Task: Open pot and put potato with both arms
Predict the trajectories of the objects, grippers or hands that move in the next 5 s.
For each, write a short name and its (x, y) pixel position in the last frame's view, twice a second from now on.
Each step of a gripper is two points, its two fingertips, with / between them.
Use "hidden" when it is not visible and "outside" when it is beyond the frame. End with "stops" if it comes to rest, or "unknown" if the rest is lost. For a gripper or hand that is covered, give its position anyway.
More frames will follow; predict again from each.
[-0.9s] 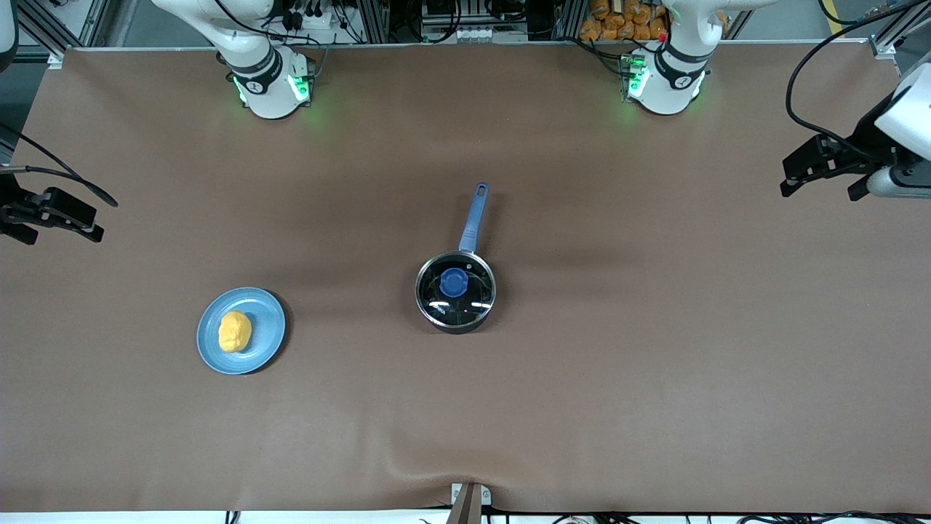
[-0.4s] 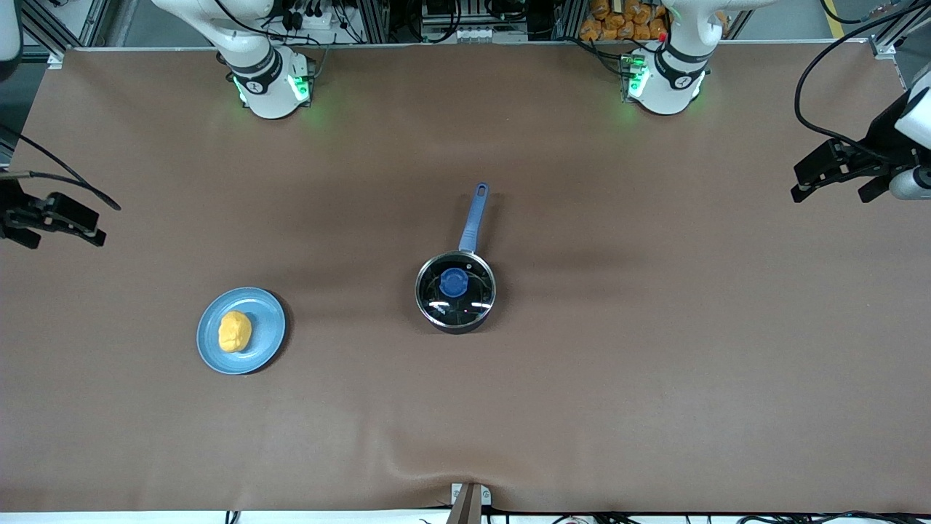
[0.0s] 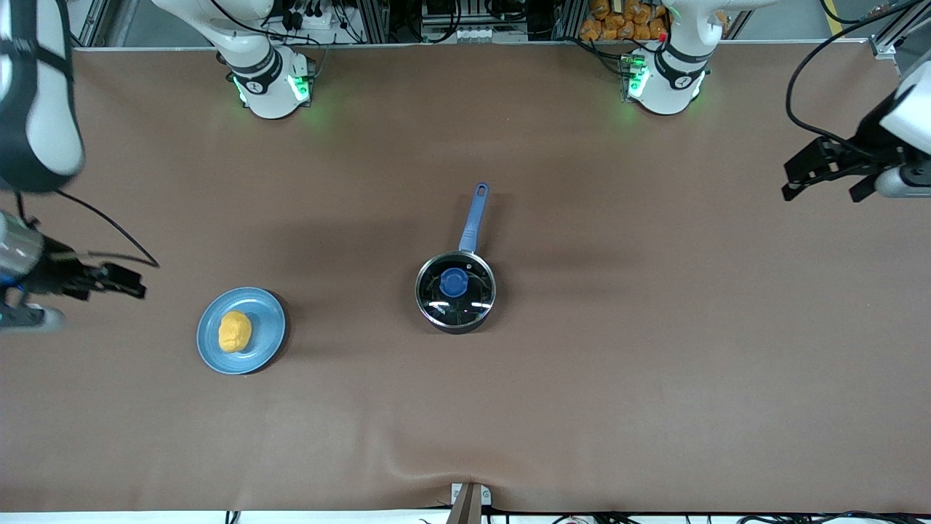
yellow potato: (234, 332) (234, 332) (234, 332) (234, 332) (234, 333) (227, 341) (228, 350) (245, 348) (262, 348) (276, 343) (308, 330)
glass lid with blue knob: (455, 288) (455, 288) (455, 288) (455, 288) (455, 288) (455, 288) (455, 288) (455, 288) (455, 288) (462, 291) (506, 297)
robot's left gripper: (786, 197)/(848, 197) (682, 200)/(741, 205) (545, 239)/(599, 242) (490, 246)/(540, 253) (453, 248)/(497, 257) (437, 259)/(478, 270) (431, 274)/(472, 281) (432, 280)/(473, 285) (436, 283)/(469, 286) (437, 286)/(463, 288) (487, 291)/(516, 288)
robot's right gripper: (91, 295)/(142, 294) (153, 325)/(196, 323) (193, 326)/(230, 326) (213, 329)/(248, 330) (225, 330)/(245, 331) (221, 338)/(240, 338) (221, 346)/(242, 347) (239, 344)/(261, 346) (255, 345)/(277, 347) (269, 342)/(292, 344) (292, 330)/(314, 333)

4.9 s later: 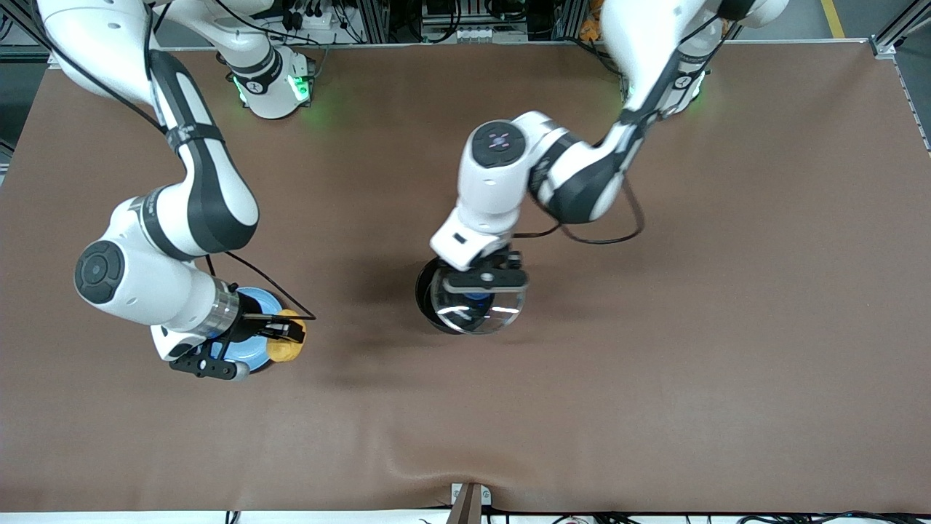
yellow potato: (287, 338) (364, 310) (405, 303) (446, 297) (455, 297) stops
glass lid with blue knob: (479, 294) (577, 303) (623, 299) (670, 295) (676, 296) (669, 298) (662, 301) stops
robot's left gripper: (461, 287)/(489, 287) (557, 296)/(586, 292) (644, 285)/(672, 285) (674, 285)/(699, 287) (653, 295)/(677, 298) (652, 298)/(690, 303) (697, 283)/(746, 287) (735, 250)/(793, 252) (759, 233)/(820, 234) (778, 229)/(839, 228) (787, 211)/(848, 210)
robot's right gripper: (279, 334)/(301, 337) (355, 308)/(379, 308) (418, 296)/(442, 294) (442, 291)/(465, 290) (440, 292)/(462, 293) (446, 292)/(467, 293) (443, 295)/(467, 296) (428, 301)/(467, 303) (410, 296)/(452, 300) (308, 312)/(356, 321) (175, 314)/(228, 319)

